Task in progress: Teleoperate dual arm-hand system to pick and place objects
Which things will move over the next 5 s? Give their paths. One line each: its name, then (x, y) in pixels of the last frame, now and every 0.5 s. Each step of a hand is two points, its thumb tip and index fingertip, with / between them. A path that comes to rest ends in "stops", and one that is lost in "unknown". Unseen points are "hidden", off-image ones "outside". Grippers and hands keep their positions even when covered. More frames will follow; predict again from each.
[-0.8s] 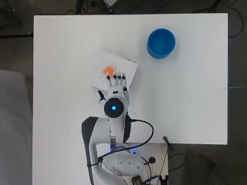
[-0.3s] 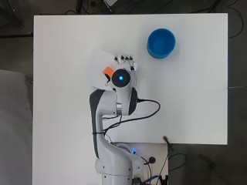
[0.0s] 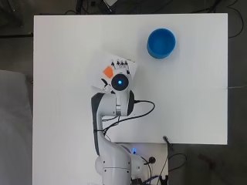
orange cube: (108, 72) (108, 72) (108, 72) (104, 70) (131, 59) (153, 48) (156, 44) (157, 39) hidden hidden hidden
white sheet: (114, 74) (114, 74) (114, 74) (111, 78) stops
white five-fingered robot hand: (102, 79)/(112, 61) (100, 77)/(111, 62) (96, 76)/(105, 60) (98, 69)/(103, 63) (125, 57)/(132, 51) (147, 46)/(155, 41) (151, 42)/(158, 38) (152, 39)/(159, 33) (152, 34)/(164, 20) (138, 47)/(151, 30) (120, 64)/(133, 46)

